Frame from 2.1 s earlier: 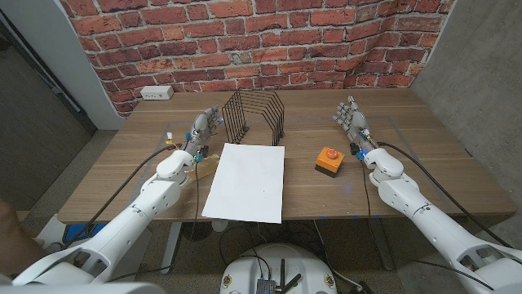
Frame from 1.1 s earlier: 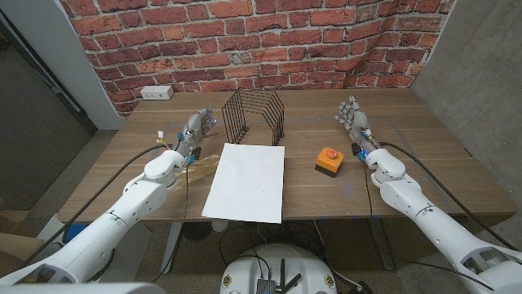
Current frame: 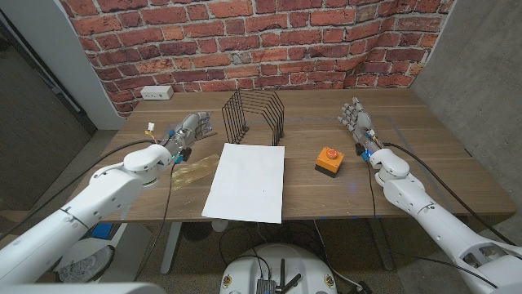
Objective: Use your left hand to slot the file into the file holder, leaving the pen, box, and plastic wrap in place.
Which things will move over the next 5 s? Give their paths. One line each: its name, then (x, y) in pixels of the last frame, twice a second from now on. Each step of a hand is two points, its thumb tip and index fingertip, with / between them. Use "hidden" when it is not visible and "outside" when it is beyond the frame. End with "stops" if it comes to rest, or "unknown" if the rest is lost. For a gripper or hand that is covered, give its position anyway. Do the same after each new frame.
left robot hand: (206, 114)/(210, 114) (204, 118)/(210, 117) (202, 122)/(210, 122) (204, 125)/(212, 127) (207, 131)/(214, 138) (211, 137)/(217, 150) (214, 142)/(219, 157) (217, 146)/(222, 160) (221, 148)/(224, 162) (224, 150)/(225, 164) (226, 152)/(226, 165)

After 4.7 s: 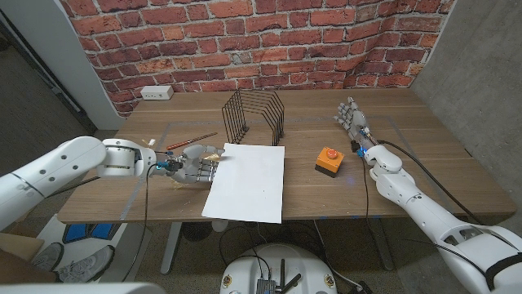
left robot hand: (224, 151)/(226, 164) (227, 152)/(227, 165) (228, 154)/(228, 165) (230, 157)/(229, 166) (231, 159)/(230, 166) (232, 161)/(230, 167) (231, 160)/(229, 166) (231, 158)/(230, 164) (232, 156)/(230, 162) (231, 154)/(229, 160) (230, 151)/(228, 156)

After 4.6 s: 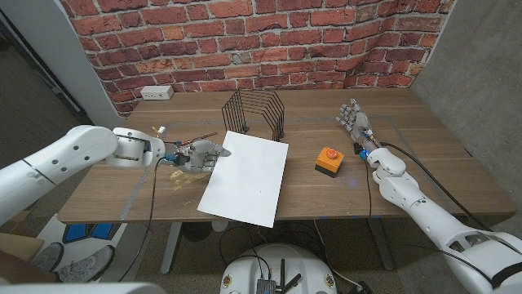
white paper sheet: (246, 178) (242, 177) (239, 176) (235, 175) (232, 172) (229, 169) (226, 165) (224, 160) (224, 155) (224, 148) (226, 142)
left robot hand: (231, 154)/(229, 159) (230, 150)/(228, 155) (229, 147)/(226, 152) (231, 144)/(227, 149) (232, 141)/(228, 146) (232, 138)/(229, 144) (233, 136)/(230, 141) (235, 132)/(232, 137) (236, 128)/(233, 133) (236, 121)/(234, 126) (239, 115)/(237, 119)

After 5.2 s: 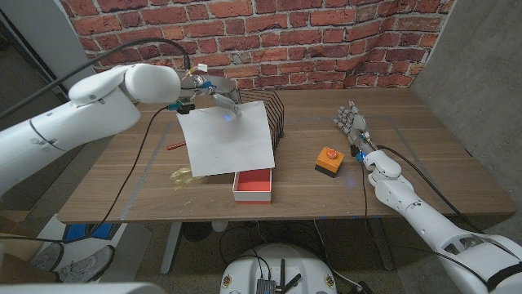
white paper sheet: (227, 140) (227, 135) (225, 130) (224, 124) (222, 116) (221, 107) (220, 99) (222, 88) (223, 80) (226, 74) (228, 68)
left robot hand: (241, 113)/(238, 117) (241, 110)/(239, 114) (241, 107)/(239, 110) (240, 101)/(239, 104) (238, 93)/(238, 95) (237, 84)/(236, 86) (236, 74)/(235, 78) (236, 63)/(236, 66) (238, 54)/(237, 57) (241, 47)/(240, 50) (243, 40)/(242, 43)

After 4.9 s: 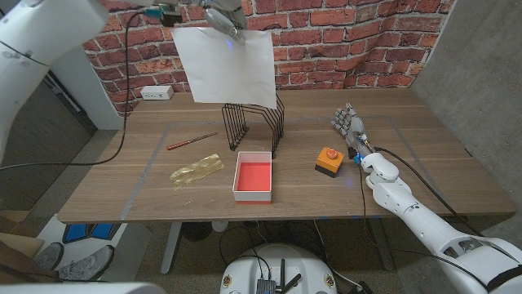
white paper sheet: (228, 69) (229, 64) (232, 61) (234, 60) (237, 64) (238, 68) (238, 71) (237, 73) (238, 76) (240, 81) (241, 86)
left robot hand: (243, 41)/(242, 44) (244, 38)/(243, 40) (246, 35)/(245, 38) (249, 35)/(248, 37) (251, 39)/(250, 41) (253, 44)/(252, 47) (252, 47)/(252, 50) (251, 50)/(251, 52) (251, 53)/(251, 56) (253, 59)/(253, 61) (253, 65)/(253, 67)

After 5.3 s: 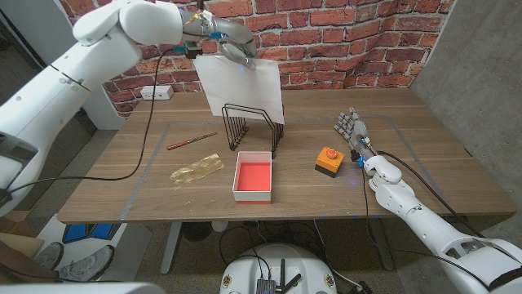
white paper sheet: (241, 89) (242, 93) (243, 97) (243, 100) (244, 103) (244, 106) (245, 109) (245, 112) stops
left robot hand: (254, 68)/(254, 70) (254, 73)/(254, 75) (254, 77)/(254, 80) (253, 81)/(254, 83) (253, 84)/(254, 86) (254, 87)/(255, 89) (255, 91)/(256, 92) (255, 94)/(256, 95) (256, 96)/(257, 98) stops

